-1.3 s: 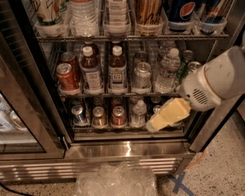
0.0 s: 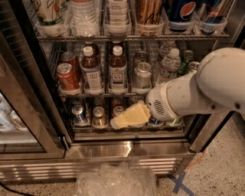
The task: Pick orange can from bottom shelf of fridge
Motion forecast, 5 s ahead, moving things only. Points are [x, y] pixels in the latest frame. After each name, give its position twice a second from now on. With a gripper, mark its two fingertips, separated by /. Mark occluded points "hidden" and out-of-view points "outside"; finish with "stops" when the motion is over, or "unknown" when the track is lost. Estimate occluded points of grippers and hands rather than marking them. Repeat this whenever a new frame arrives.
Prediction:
robot gripper with yellow fingers: [113, 124]/[140, 102] [91, 139]/[124, 118] [70, 154]/[108, 133] [79, 147]/[126, 128] [80, 143]/[128, 125] [84, 140]/[129, 125] [88, 135]/[129, 126] [86, 128]/[126, 121] [83, 121]/[123, 117] [82, 117]/[122, 114] [81, 118]/[120, 116]

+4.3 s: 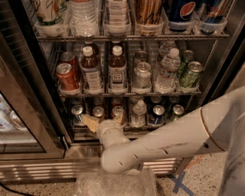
robot gripper with yellow fingers: [82, 117]/[122, 114] [81, 117]/[121, 115] [82, 120]/[120, 120] [84, 122]/[120, 125] [86, 123]/[118, 126] [87, 125]/[117, 127] [85, 126]/[118, 129] [88, 127]/[113, 129] [88, 130]/[109, 131] [88, 126]/[109, 127] [89, 122]/[109, 123]

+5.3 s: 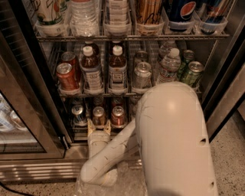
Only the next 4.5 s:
orange can: [100, 117] [100, 117] [100, 117] [100, 117] [100, 117] [101, 116] [100, 112] [100, 108] [98, 109] [96, 110]
robot gripper with yellow fingers: [89, 120]/[109, 121] [89, 118]/[109, 118] [90, 116]/[109, 116] [90, 115]/[109, 115] [91, 114]/[109, 115] [92, 114]/[109, 115] [92, 110]/[108, 111] [91, 106]/[108, 106] [88, 109]/[106, 107] [85, 113]/[104, 111]

